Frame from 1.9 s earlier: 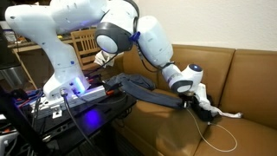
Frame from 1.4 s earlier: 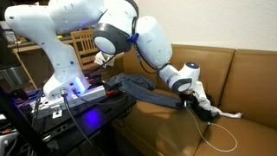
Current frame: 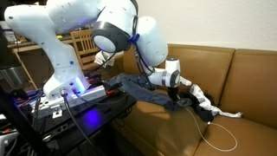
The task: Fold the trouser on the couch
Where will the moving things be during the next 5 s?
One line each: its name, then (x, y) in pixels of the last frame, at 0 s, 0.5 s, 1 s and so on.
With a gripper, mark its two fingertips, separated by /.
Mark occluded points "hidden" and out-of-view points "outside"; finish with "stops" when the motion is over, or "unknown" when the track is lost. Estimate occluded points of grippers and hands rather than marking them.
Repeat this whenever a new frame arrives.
blue-grey trousers: (142, 90) (139, 88) (137, 87) (137, 87) (136, 87) (135, 87) (134, 87) (133, 86) stops
gripper: (174, 103)/(174, 103) (163, 79)/(164, 80) (161, 74)/(162, 74) (152, 77)/(152, 77) (142, 78)/(143, 78) (143, 77)/(143, 76) (134, 76)/(135, 76) (130, 69)/(130, 69) (128, 70)/(129, 69) (124, 66)/(124, 66) (123, 64)/(123, 64)

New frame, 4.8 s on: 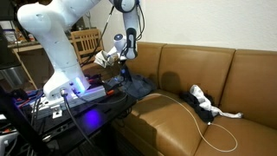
gripper: (123, 64)/(123, 64) (124, 65)/(125, 65) (118, 69)/(118, 69) (115, 54)/(115, 54) (115, 53)/(115, 52) (122, 53)/(122, 52) (124, 56)/(124, 56) (113, 65)/(113, 65) (118, 62)/(119, 61) (128, 66)/(128, 66) (119, 70)/(119, 69)

